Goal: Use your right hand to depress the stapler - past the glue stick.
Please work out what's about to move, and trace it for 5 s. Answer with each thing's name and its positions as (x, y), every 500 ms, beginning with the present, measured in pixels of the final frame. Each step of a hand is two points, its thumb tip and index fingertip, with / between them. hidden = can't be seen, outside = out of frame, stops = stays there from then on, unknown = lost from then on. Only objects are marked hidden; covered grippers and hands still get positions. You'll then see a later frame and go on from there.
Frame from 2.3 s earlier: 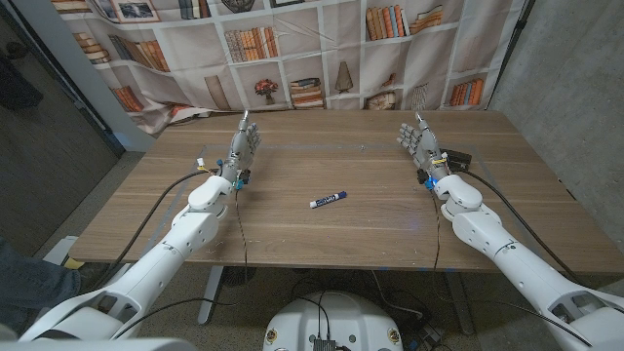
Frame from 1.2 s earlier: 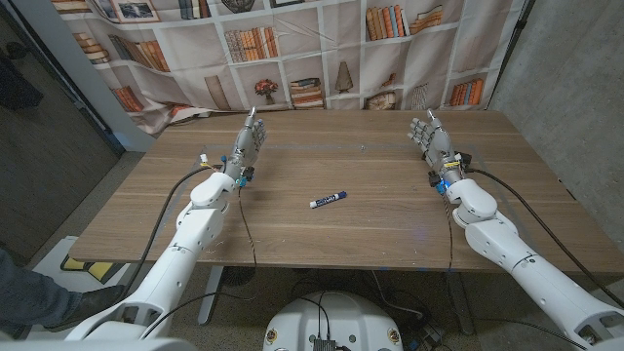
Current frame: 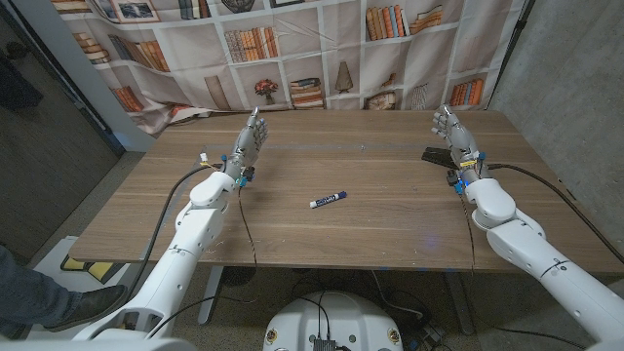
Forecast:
right robot hand: (445, 105)/(436, 114) (445, 106)/(440, 115) (447, 107)/(445, 115) (448, 105)/(446, 114) (454, 107)/(456, 115) (458, 112)/(464, 116) (460, 117)/(469, 118) (457, 123)/(468, 122) (449, 131)/(465, 127) (441, 137)/(458, 133) (438, 142)/(455, 137)

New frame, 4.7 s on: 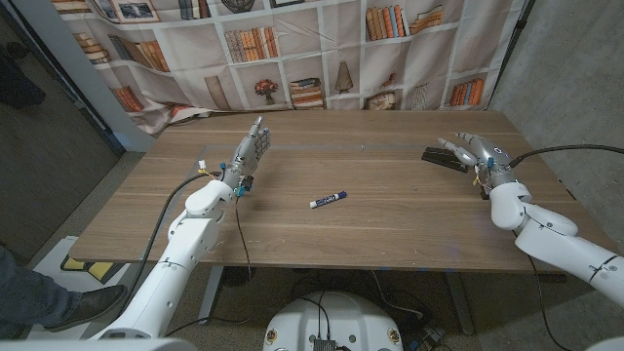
right robot hand: (439, 139)/(455, 135) (438, 143)/(454, 138) (437, 144)/(453, 141) (438, 146)/(456, 143) (440, 149)/(458, 146) (439, 150)/(457, 149) (438, 152)/(456, 151) stops

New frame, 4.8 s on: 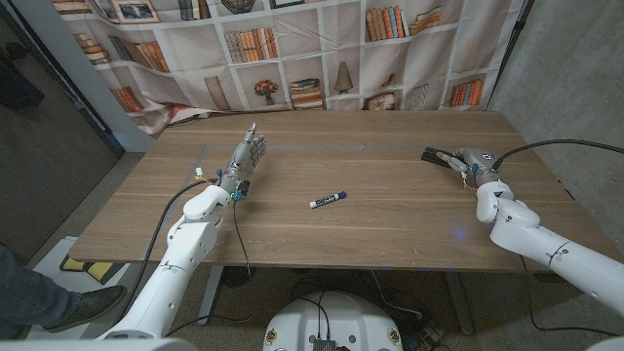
right robot hand: (436, 153)/(454, 154) (437, 154)/(454, 154) (438, 156)/(453, 154) (436, 157)/(452, 154) (435, 155)/(452, 154) (434, 152)/(451, 153) (435, 151)/(451, 152) (436, 146)/(452, 148) (438, 137)/(454, 139) (441, 128)/(455, 130) (443, 118)/(456, 122)

